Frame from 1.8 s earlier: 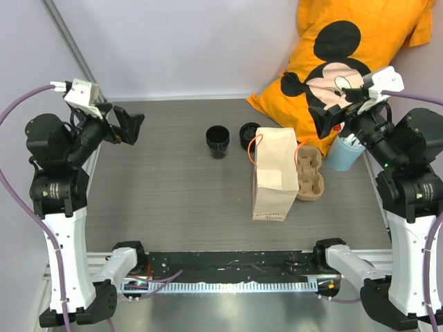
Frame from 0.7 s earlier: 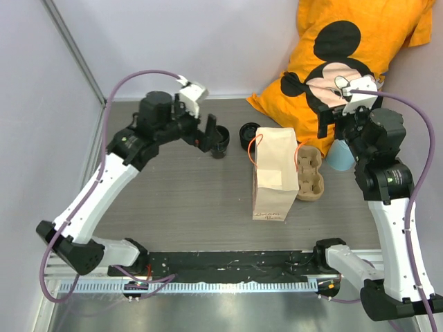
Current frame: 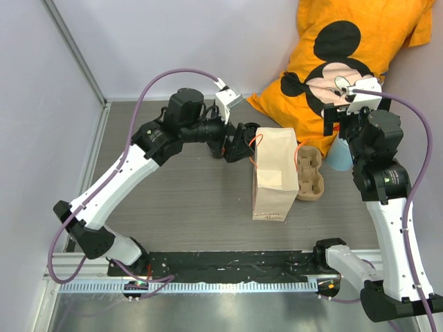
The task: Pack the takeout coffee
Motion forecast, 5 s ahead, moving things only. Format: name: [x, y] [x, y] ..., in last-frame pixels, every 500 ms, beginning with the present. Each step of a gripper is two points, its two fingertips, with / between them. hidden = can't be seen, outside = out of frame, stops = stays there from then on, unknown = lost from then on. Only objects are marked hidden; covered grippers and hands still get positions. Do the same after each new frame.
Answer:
paper bag with orange handles: [275, 174] [274, 174] [268, 174] [258, 175] [244, 177] [230, 174] [217, 172] stops
robot's left gripper: [239, 133]/[254, 152] [252, 142]/[258, 149] [251, 147]/[251, 147] [241, 147]/[241, 147] [226, 145]/[226, 146] [211, 139]/[212, 139] [198, 131]/[207, 150] [188, 123]/[204, 148] [163, 117]/[185, 141] [156, 121]/[180, 142] [157, 123]/[180, 143]
robot's right gripper: [332, 112]/[367, 107] [333, 112]/[368, 108] [332, 112]/[367, 108] [329, 112]/[364, 107] [321, 122]/[353, 115] [308, 158]/[329, 141] [308, 173]/[320, 153] [308, 174]/[314, 160] [307, 172]/[309, 166] stops

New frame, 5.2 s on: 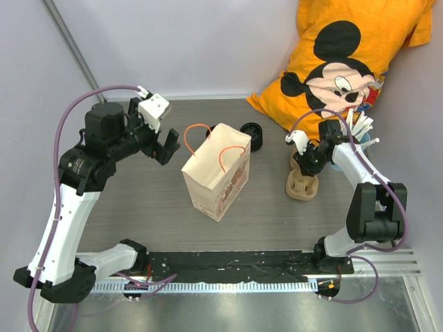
brown pulp cup carrier: [304, 172] [298, 170] [298, 169] [298, 169] [298, 169] [298, 169] [298, 169] [299, 169] [299, 168] [299, 167] [300, 142]
robot's right gripper: [303, 173]/[306, 169] [298, 168]/[301, 166] [299, 167]/[302, 165] [297, 171]/[305, 164] [295, 174]/[301, 162] [296, 175]/[301, 165] [297, 173]/[301, 165] [298, 172]/[301, 166] [300, 162]/[301, 161] [300, 168]/[301, 167] [304, 141]/[305, 140]

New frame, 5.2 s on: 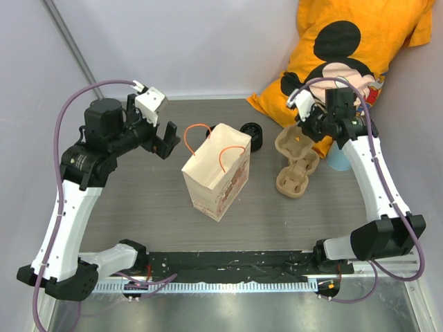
brown pulp cup carrier: [300, 131] [277, 102] [245, 100] [236, 113] [230, 118] [226, 114] [219, 129] [219, 140] [219, 144] [220, 149] [220, 156]
robot's left gripper: [156, 119]/[180, 138] [158, 118]/[182, 136] [164, 119]/[187, 136] [173, 120]/[194, 136] [181, 120]/[198, 134] [182, 122]/[198, 135] [184, 122]/[198, 133] [184, 121]/[196, 130] [181, 120]/[194, 127] [181, 120]/[194, 126] [179, 119]/[191, 124]
robot's right gripper: [304, 132]/[306, 130] [277, 102]/[278, 100] [245, 102]/[246, 101] [241, 116]/[242, 115] [232, 120]/[233, 119] [233, 109]/[234, 108] [224, 129]/[225, 128] [223, 140]/[224, 138] [223, 141]/[225, 140] [222, 149]/[224, 147] [223, 156]/[224, 154]

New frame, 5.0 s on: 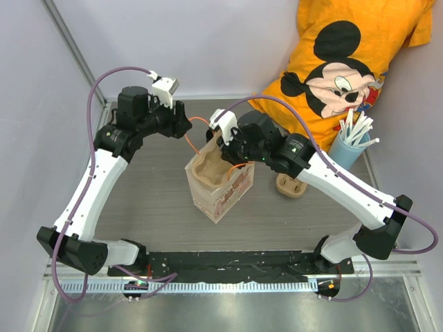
robot's left gripper: [179, 119]/[191, 124] [184, 121]/[192, 124] [185, 122]/[192, 125] [185, 121]/[191, 123] [185, 121]/[191, 124] [184, 121]/[191, 123] [184, 121]/[190, 123] [184, 121]/[190, 123] [183, 121]/[189, 123] [183, 121]/[188, 122] [193, 122]/[193, 122]

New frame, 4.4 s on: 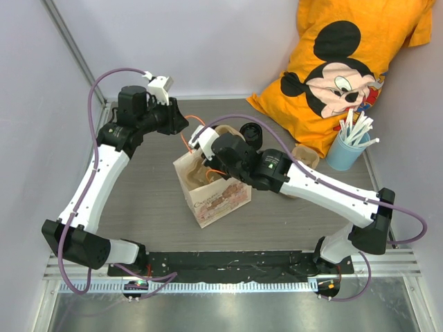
paper bag with orange handles: [214, 178] [218, 179] [221, 180] [224, 179] [226, 178] [228, 179] [228, 180] [229, 180] [224, 173] [215, 163] [214, 161]
brown pulp cup carrier: [214, 158] [218, 158] [221, 157] [223, 156] [226, 155] [228, 156] [228, 156] [229, 154] [224, 142] [217, 129] [217, 125]
robot's left gripper: [182, 121]/[188, 122] [193, 123]/[194, 123] [187, 123]/[194, 125] [183, 141]/[193, 150] [193, 160]/[200, 168] [198, 155]/[204, 161] [202, 156]/[206, 161] [203, 160]/[203, 160] [194, 148]/[194, 148] [189, 143]/[190, 143] [187, 140]/[187, 140]
robot's right gripper: [216, 161]/[217, 160] [226, 158]/[227, 157] [225, 155]/[226, 154] [226, 155]/[227, 153] [232, 155]/[233, 153] [232, 157]/[233, 156] [232, 158]/[233, 156] [233, 159]/[234, 157] [225, 139]/[226, 137] [222, 128]/[223, 127] [219, 126]/[220, 125]

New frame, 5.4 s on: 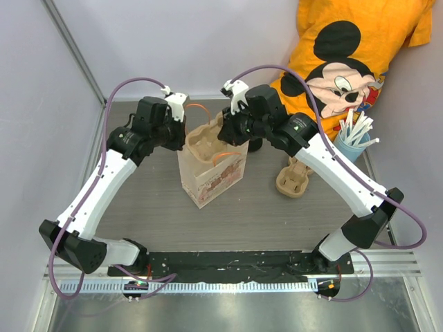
brown pulp cup carrier: [217, 133] [216, 130] [217, 133] [217, 135] [218, 138] [217, 142] [217, 147] [217, 151] [215, 153] [213, 152] [210, 152]
robot's right gripper: [220, 136]/[221, 135] [221, 134]/[222, 133] [217, 142]/[218, 142] [215, 144]/[216, 144] [221, 142]/[222, 141] [220, 144]/[221, 143] [218, 153]/[219, 152] [221, 151]/[222, 151] [218, 154]/[219, 154] [216, 149]/[217, 148] [211, 151]/[212, 151]

